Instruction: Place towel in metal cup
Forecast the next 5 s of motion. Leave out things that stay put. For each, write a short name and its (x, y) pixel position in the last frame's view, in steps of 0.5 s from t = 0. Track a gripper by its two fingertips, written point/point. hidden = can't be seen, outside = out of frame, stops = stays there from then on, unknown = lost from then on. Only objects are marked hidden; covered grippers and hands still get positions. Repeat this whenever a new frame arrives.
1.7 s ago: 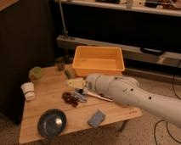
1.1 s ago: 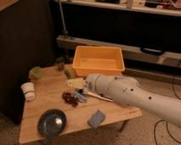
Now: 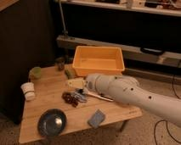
robot's right gripper: (67, 82)/(85, 74) (66, 81)/(84, 74) (62, 85)/(77, 75) (53, 95)/(68, 84) (52, 98)/(67, 89) (60, 99)/(76, 92) (68, 96)/(83, 90) (67, 97)/(81, 91) (71, 96)/(75, 94) (73, 95)/(74, 94) (81, 83)/(82, 83)

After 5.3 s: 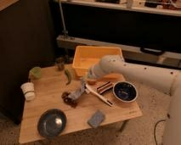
blue-gray towel: (78, 91) (84, 75) (81, 61) (71, 49) (61, 37) (52, 36) (43, 42) (50, 44) (54, 45) (54, 47) (53, 49)
robot's right gripper: (85, 75)/(85, 74) (86, 60)/(87, 60) (89, 40)/(89, 41) (77, 24)/(78, 24) (57, 16)/(59, 17) (46, 24)/(47, 24) (43, 28)/(44, 28) (43, 28)/(44, 28) (50, 31)/(51, 32) (51, 29)/(52, 30) (48, 33)/(49, 34)

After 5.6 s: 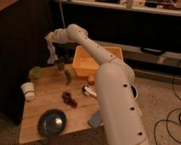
blue-gray towel: (51, 52) (53, 53) (55, 55) (57, 54) (58, 53) (58, 52) (57, 54) (58, 56) (58, 58) (58, 59) (59, 59)
robot's right gripper: (48, 39)/(49, 39) (50, 43)/(51, 44) (58, 42)/(59, 43) (60, 40)/(60, 41) (59, 39)/(59, 40) (55, 39)/(56, 40) (54, 42)/(55, 43) (53, 44)/(54, 45) (53, 49)/(54, 49) (55, 52)/(56, 52) (53, 52)/(54, 53)

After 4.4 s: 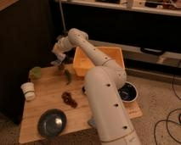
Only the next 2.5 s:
robot's right gripper: (55, 51)/(55, 52) (53, 52)/(54, 52) (54, 53)/(55, 53) (58, 56)/(59, 56) (56, 54)/(57, 54) (54, 54)/(55, 54)

